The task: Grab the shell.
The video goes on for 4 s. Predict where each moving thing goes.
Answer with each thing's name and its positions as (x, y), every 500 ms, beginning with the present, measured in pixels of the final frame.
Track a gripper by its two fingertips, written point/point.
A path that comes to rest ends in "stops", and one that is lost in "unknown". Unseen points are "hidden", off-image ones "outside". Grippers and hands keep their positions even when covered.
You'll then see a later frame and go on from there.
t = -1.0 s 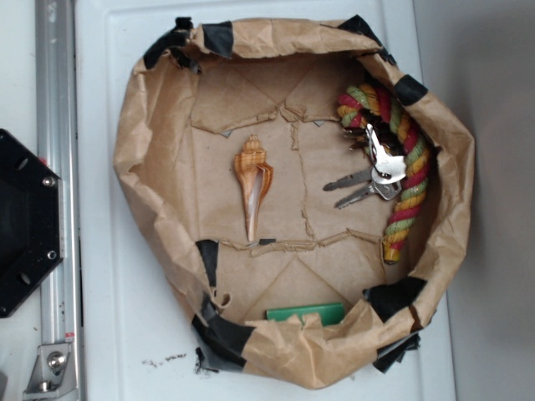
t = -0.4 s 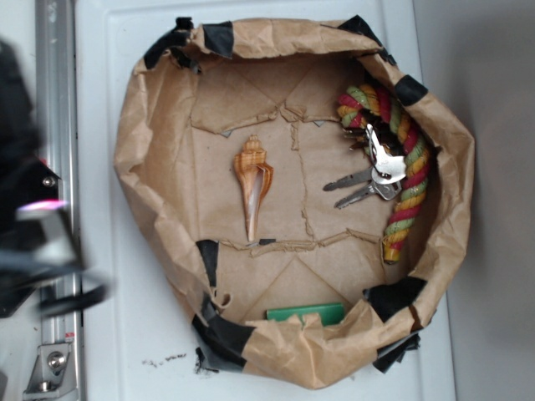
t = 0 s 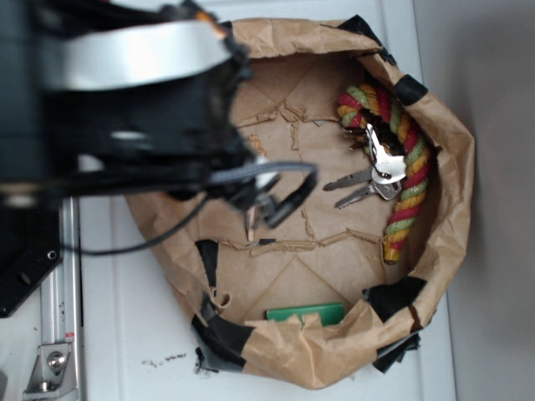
orange spiral seashell: (252, 180) (252, 182) (252, 206) (250, 224) (248, 235) (248, 235) (248, 236) (256, 219) (269, 189)
black robot gripper: (182, 180)/(224, 134) (223, 164)/(269, 127) (234, 160)/(279, 134) (230, 191)/(275, 161) (223, 218)/(267, 185) (211, 240)/(252, 205) (226, 232)/(261, 221) (247, 214)/(275, 204) (269, 194)/(288, 166)

